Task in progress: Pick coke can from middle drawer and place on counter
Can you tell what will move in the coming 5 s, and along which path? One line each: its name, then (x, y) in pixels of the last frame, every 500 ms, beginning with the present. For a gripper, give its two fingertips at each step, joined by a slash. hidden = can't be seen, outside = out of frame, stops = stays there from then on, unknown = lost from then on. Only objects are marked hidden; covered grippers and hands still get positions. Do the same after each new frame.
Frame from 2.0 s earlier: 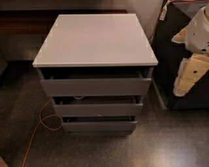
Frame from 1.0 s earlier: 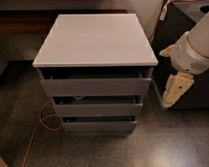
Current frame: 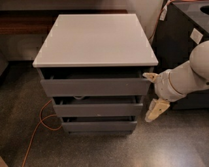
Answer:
robot gripper: (143, 75)/(148, 120) (143, 74)/(147, 120) (138, 80)/(143, 125) (130, 94)/(136, 132) (126, 101)/(131, 137) (124, 103)/(126, 137) (123, 104)/(124, 137) (121, 102)/(122, 134) (120, 100)/(119, 130) (118, 99)/(117, 129) (116, 98)/(115, 127)

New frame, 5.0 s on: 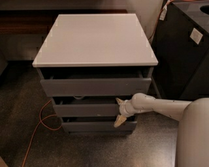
grey drawer: (98, 100) (98, 100) (98, 100) (98, 101) (97, 103) (97, 103) (97, 105) stops
white bowl: (79, 93) (79, 93) (79, 93) (79, 93) (79, 95) (79, 96) (78, 98) (78, 98) (78, 98) (78, 99) (78, 99)
robot gripper: (116, 98)/(115, 127) (117, 97)/(115, 124) (117, 96)/(114, 122) (115, 101)/(113, 114) (114, 105)/(113, 113) (113, 106)/(113, 114) (113, 108)/(112, 116) (113, 108)/(112, 116) (113, 108)/(112, 116) (112, 109)/(112, 117) (111, 110)/(111, 118)

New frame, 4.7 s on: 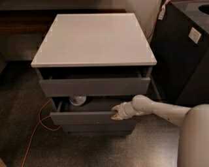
robot gripper: (112, 110)/(111, 118) (111, 110)/(111, 118) (111, 111)/(111, 118) (111, 111)/(110, 118) (109, 110)/(109, 123) (109, 104)/(110, 130) (109, 99)/(111, 131) (108, 106)/(109, 119) (109, 108)/(109, 113) (110, 108)/(110, 110) (110, 109)/(111, 111)

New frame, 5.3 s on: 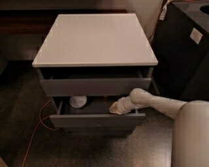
red coke can: (106, 94) (106, 96) (106, 98) (106, 101) (107, 103) (107, 105) (107, 109) (107, 110) (107, 112) stops
grey drawer: (98, 108) (98, 111) (98, 114) (98, 115) (98, 118) (98, 120) (98, 122) (98, 124) (98, 125) stops
white bowl: (78, 101) (78, 103) (77, 106) (77, 109) (77, 112) (76, 115) (76, 118) (76, 120) (76, 122) stops
robot gripper: (109, 110)/(110, 112) (108, 113)/(109, 115) (107, 117)/(107, 119) (106, 120)/(106, 122) (105, 124)/(106, 126) (105, 128)/(106, 131) (104, 132)/(105, 135) (105, 133)/(106, 135) (105, 133)/(106, 136) (106, 130)/(107, 135) (108, 122)/(108, 133)

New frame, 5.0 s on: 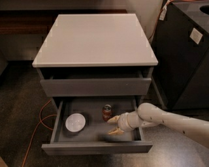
red coke can: (107, 113) (107, 113) (107, 113) (107, 113) (107, 113) (107, 113) (106, 114) (107, 112) (108, 110) (111, 104) (114, 99)
robot gripper: (108, 122)/(108, 133) (114, 109)/(112, 135) (117, 103)/(112, 132) (116, 101)/(108, 127) (114, 99)/(104, 125) (111, 101)/(102, 122) (105, 106)/(101, 116) (106, 104)/(103, 115) (106, 102)/(104, 114) (108, 95)/(108, 109) (111, 88)/(112, 104)

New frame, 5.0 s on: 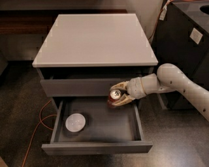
red coke can: (114, 99) (113, 98) (109, 93) (104, 85) (102, 75) (102, 65) (104, 58) (105, 51) (104, 46) stops
grey drawer: (98, 126) (98, 126) (98, 126) (98, 126) (98, 126) (98, 127) (98, 131) (98, 133) stops
white bowl: (75, 123) (75, 123) (75, 123) (75, 123) (75, 123) (75, 124) (75, 127) (75, 129) stops
robot gripper: (111, 88)/(112, 104) (110, 88)/(112, 104) (105, 82)/(106, 98) (100, 73)/(101, 90) (99, 62)/(100, 79) (98, 52)/(99, 70) (100, 45)/(101, 62) (102, 38)/(102, 54) (103, 33)/(101, 47) (103, 33)/(100, 45) (104, 34)/(101, 45)

